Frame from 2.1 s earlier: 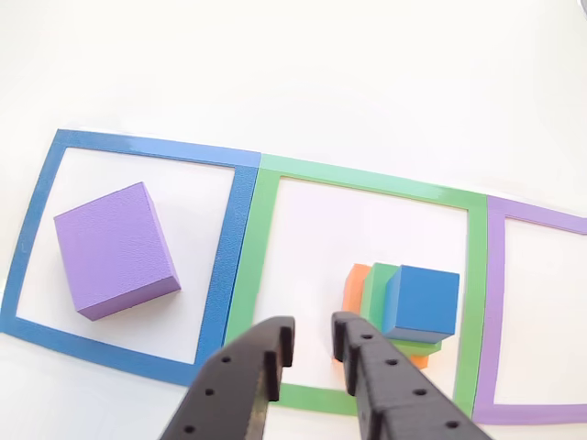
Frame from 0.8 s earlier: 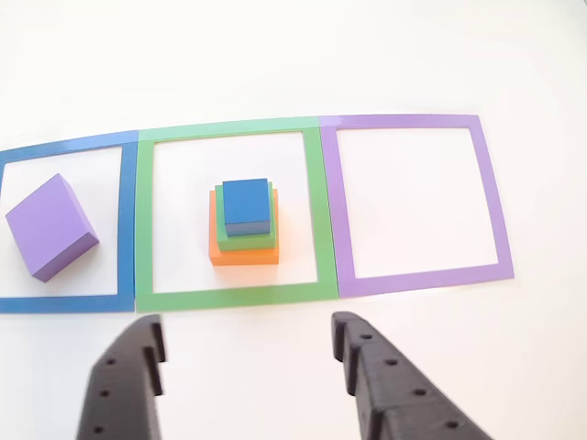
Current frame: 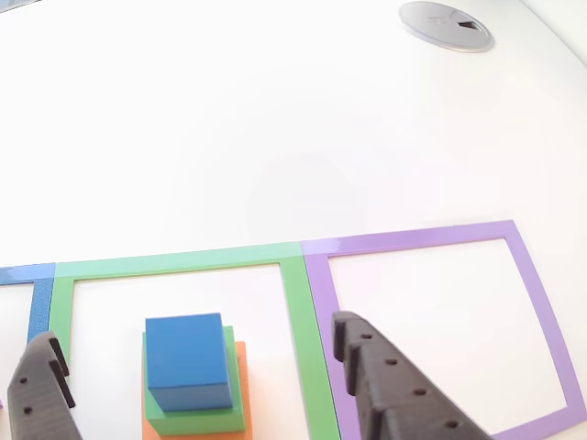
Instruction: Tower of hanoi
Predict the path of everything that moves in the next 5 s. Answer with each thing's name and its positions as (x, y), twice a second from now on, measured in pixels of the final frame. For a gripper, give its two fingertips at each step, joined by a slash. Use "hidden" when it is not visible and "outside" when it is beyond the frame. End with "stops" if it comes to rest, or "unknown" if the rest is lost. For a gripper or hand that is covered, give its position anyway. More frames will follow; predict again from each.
small blue cube: (188, 362) (231, 337) (260, 316) (279, 337) (288, 337) stops
green cube: (193, 381) (230, 367) (254, 349) (271, 368) (281, 375) (293, 403) (309, 259) (393, 203) (429, 256) (476, 323) (556, 427)
black two-finger gripper: (49, 334)/(339, 314) (65, 329)/(339, 314) (111, 321)/(339, 314) (172, 316)/(340, 314) (232, 315)/(342, 314) stops

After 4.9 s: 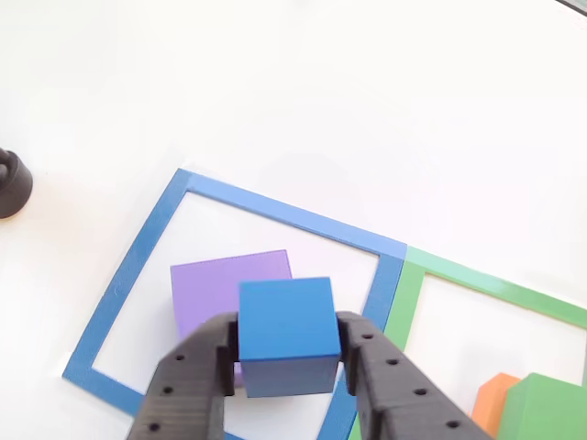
small blue cube: (288, 337) (288, 337) (288, 337) (287, 342) (265, 375) (188, 332) (130, 256) (85, 221) (38, 262) hidden hidden
green cube: (548, 424) (585, 438) hidden hidden hidden (474, 407) (370, 302) (268, 225) (224, 250) (205, 354) (216, 426)
black two-finger gripper: (232, 315)/(342, 314) (232, 315)/(342, 314) (232, 315)/(342, 314) (224, 315)/(341, 314) (142, 319)/(340, 314) (244, 318)/(339, 314) (282, 318)/(339, 314) (286, 319)/(339, 314) (194, 320)/(339, 314) (89, 325)/(339, 314) (79, 326)/(339, 314)

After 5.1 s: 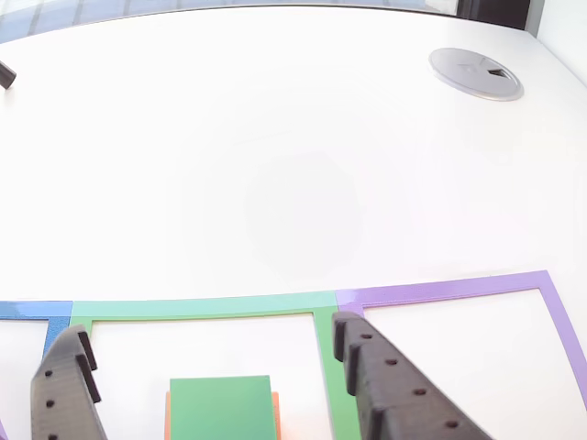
green cube: (223, 431) (225, 379) (231, 372) (236, 354) (250, 344) (270, 343) stops
black two-finger gripper: (79, 326)/(339, 314) (79, 326)/(339, 314) (79, 326)/(339, 314) (80, 326)/(339, 314) (117, 321)/(340, 314) (197, 314)/(342, 314) stops

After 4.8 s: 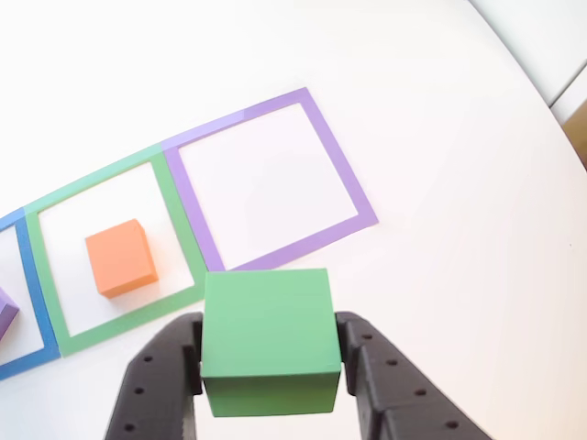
small blue cube: hidden hidden hidden hidden hidden hidden hidden hidden (137, 173) (223, 163) (275, 187)
green cube: (270, 343) (270, 343) (270, 343) (270, 343) (270, 343) (269, 342) (272, 420) (375, 311) (468, 233) (520, 276) (549, 298)
black two-finger gripper: (197, 314)/(342, 314) (197, 314)/(342, 314) (197, 314)/(342, 314) (197, 314)/(342, 314) (197, 314)/(342, 314) (134, 318)/(340, 314) (218, 314)/(339, 314) (257, 317)/(339, 314) (288, 319)/(339, 314) (288, 319)/(339, 314) (254, 319)/(339, 314)

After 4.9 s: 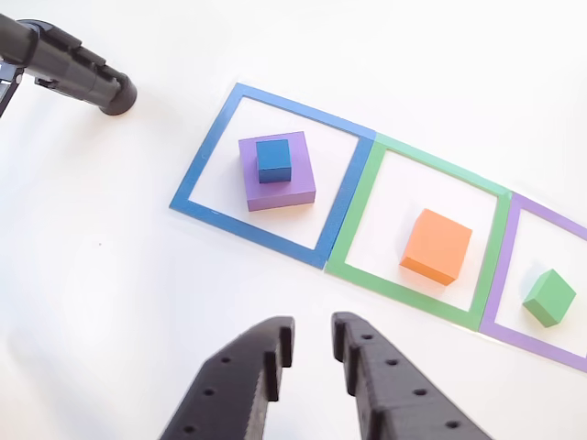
small blue cube: (273, 161) (282, 288) (241, 318) (218, 339) (228, 345) (256, 347) (283, 344) (288, 344) stops
green cube: (549, 298) hidden hidden hidden hidden hidden hidden hidden hidden (585, 434) (436, 319)
black two-finger gripper: (288, 319)/(339, 314) (116, 321)/(339, 314) (88, 325)/(339, 314) (68, 329)/(339, 314) (65, 329)/(339, 314) (85, 325)/(339, 314) (148, 319)/(340, 314) (232, 315)/(342, 314) stops

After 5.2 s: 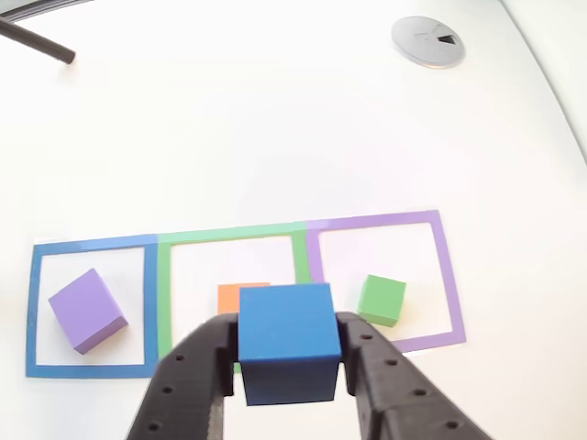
small blue cube: (288, 344) (288, 344) (288, 344) (288, 344) (288, 344) (288, 344) (288, 344) (288, 341) (284, 351) (340, 317) (396, 282)
green cube: (382, 301) (300, 287) (248, 299) (209, 354) (271, 374) (278, 387) (286, 389) (287, 384) (294, 390) (345, 346) (395, 302)
black two-finger gripper: (232, 315)/(342, 314) (232, 315)/(342, 314) (232, 315)/(342, 314) (232, 315)/(342, 314) (232, 315)/(342, 314) (232, 315)/(342, 314) (232, 315)/(342, 314) (216, 314)/(341, 314) (130, 318)/(339, 314) (187, 318)/(339, 314) (243, 319)/(339, 314)

